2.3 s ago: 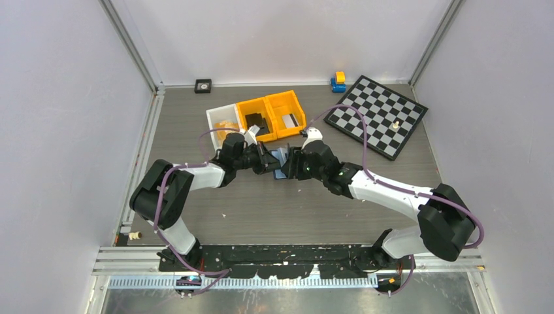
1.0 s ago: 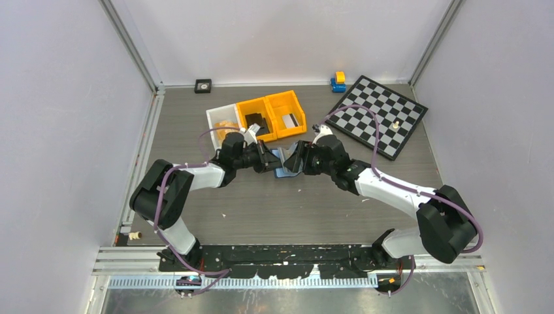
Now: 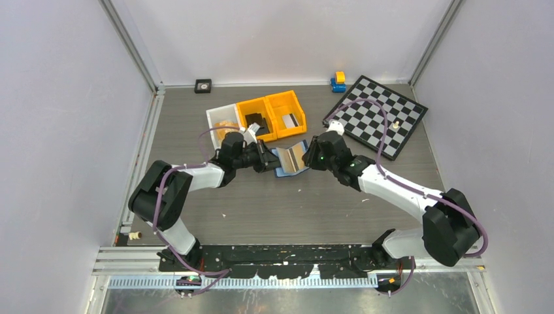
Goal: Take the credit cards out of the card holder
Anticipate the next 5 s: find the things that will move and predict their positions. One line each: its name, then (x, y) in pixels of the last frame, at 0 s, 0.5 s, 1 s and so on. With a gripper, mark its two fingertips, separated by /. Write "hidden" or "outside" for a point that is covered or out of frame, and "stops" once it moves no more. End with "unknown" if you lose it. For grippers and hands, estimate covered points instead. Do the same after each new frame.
robot's left gripper: (285, 164)/(286, 164) (286, 164)/(286, 164) (286, 164)/(286, 164) (285, 164)/(286, 164) (284, 163)/(285, 162) (286, 162)/(286, 162) (283, 161)/(284, 160) (277, 157)/(280, 153) (279, 158)/(282, 154) stops
robot's right gripper: (305, 157)/(311, 158) (290, 161)/(305, 165) (282, 166)/(299, 166) (285, 166)/(297, 166) (291, 162)/(295, 162) (298, 158)/(306, 160) (300, 159)/(302, 159) (306, 158)/(308, 159) (304, 158)/(306, 158) (304, 159)/(306, 159) (315, 150)/(327, 154)

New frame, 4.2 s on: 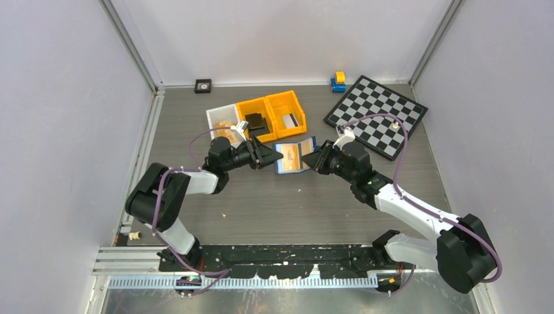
blue card holder: (295, 156) (296, 159) (296, 160) (295, 158) (296, 154) (292, 153) (281, 150) (252, 143) (229, 138) stops
orange credit card: (290, 157) (289, 159) (288, 160) (289, 157) (290, 154) (297, 151) (302, 150) (288, 153) (264, 149) hidden hidden
orange card with black stripe: (306, 154) (305, 157) (305, 159) (305, 157) (305, 154) (300, 152) (287, 149) (257, 139) (234, 133) stops
robot's left gripper: (280, 157)/(283, 155) (282, 156)/(283, 156) (281, 157)/(282, 157) (282, 154)/(282, 154) (283, 152)/(283, 151) (279, 150)/(279, 150) (267, 147)/(268, 147) (242, 144)/(242, 144) (220, 145)/(220, 145) stops
robot's right gripper: (303, 158)/(305, 158) (308, 156)/(319, 160) (311, 150)/(317, 151) (293, 155)/(298, 157) (294, 152)/(295, 152) (303, 149)/(303, 149) (311, 146)/(311, 146) (291, 150)/(291, 150) (266, 141)/(266, 141) (239, 129)/(239, 129) (228, 124)/(228, 124)

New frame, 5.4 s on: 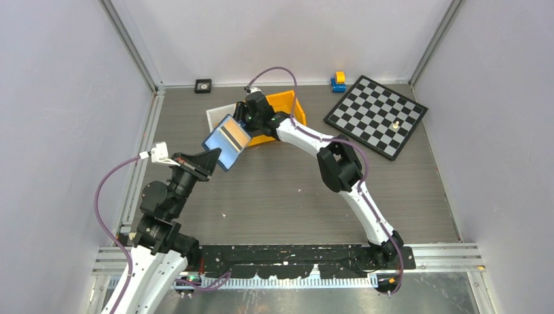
blue card holder: (227, 142) (237, 142) (251, 146) (274, 148) (284, 146) (288, 145) (290, 149) (291, 152) (289, 151) stops
orange card with black stripe: (233, 136) (242, 137) (257, 144) (280, 145) (290, 144) (294, 143) (297, 147) (298, 150) (295, 149) stops
robot's left gripper: (219, 147)/(219, 147) (221, 147)/(221, 147) (242, 148)/(242, 148) (265, 146)/(265, 146) (272, 141)/(272, 141) (275, 144)/(275, 144) (260, 145)/(266, 143) (274, 149)/(277, 149) (288, 157)/(291, 156) stops
robot's right gripper: (229, 127)/(235, 127) (246, 125)/(264, 124) (284, 158)/(303, 156) (299, 147)/(314, 152) (295, 145)/(306, 152) (297, 144)/(300, 146) (298, 147)/(299, 148) (300, 152)/(301, 152) (297, 149)/(298, 150) stops

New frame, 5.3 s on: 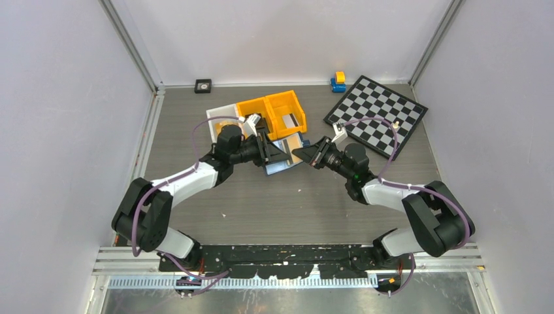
blue card holder: (284, 154) (283, 152) (280, 151) (278, 155) (280, 155) (282, 153) (284, 151) (283, 151) (286, 148) (299, 143) (316, 140)
orange card with black stripe: (291, 150) (289, 149) (287, 148) (285, 152) (285, 152) (285, 152) (288, 150) (288, 149) (286, 147) (276, 144) (255, 138)
robot's left gripper: (284, 157)/(288, 156) (285, 155)/(287, 154) (281, 154)/(282, 153) (279, 156)/(279, 156) (274, 156)/(275, 156) (274, 154)/(275, 153) (276, 151)/(278, 149) (282, 151)/(283, 150) (282, 150)/(282, 149) (276, 149)/(276, 149) (251, 139)/(251, 139)
robot's right gripper: (293, 151)/(294, 151) (292, 151)/(293, 151) (288, 149)/(289, 149) (286, 153)/(287, 153) (289, 153)/(289, 153) (290, 152)/(291, 152) (292, 149)/(293, 149) (292, 150)/(293, 150) (294, 147)/(294, 148) (310, 142)/(311, 143) (327, 141)/(328, 142)

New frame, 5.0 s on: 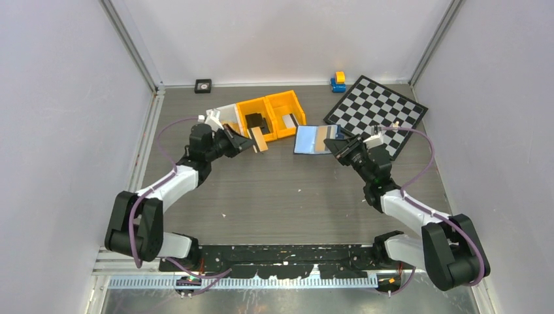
blue card holder: (316, 140) (320, 144) (320, 144) (319, 146) (318, 146) (306, 147) (287, 148) (282, 148) (279, 150) (275, 152) (273, 151)
orange card with black stripe: (258, 140) (231, 125) (227, 123) (228, 130) stops
robot's left gripper: (254, 141)/(254, 141) (230, 121)/(230, 120) (224, 122)/(224, 122) (222, 125)/(231, 117) (225, 135)/(242, 123) (258, 153)/(273, 146) (272, 152)/(283, 149) (280, 151)/(281, 151) (276, 152)/(277, 152) (273, 153)/(280, 151) (272, 149)/(272, 149)
robot's right gripper: (327, 140)/(328, 141) (329, 144)/(330, 145) (329, 144)/(330, 146) (329, 145)/(330, 147) (329, 146)/(330, 147) (316, 146)/(317, 147) (299, 145)/(300, 146) (292, 147)/(293, 148) (296, 147)/(296, 147) (289, 150)/(289, 150) (287, 149)/(289, 150)

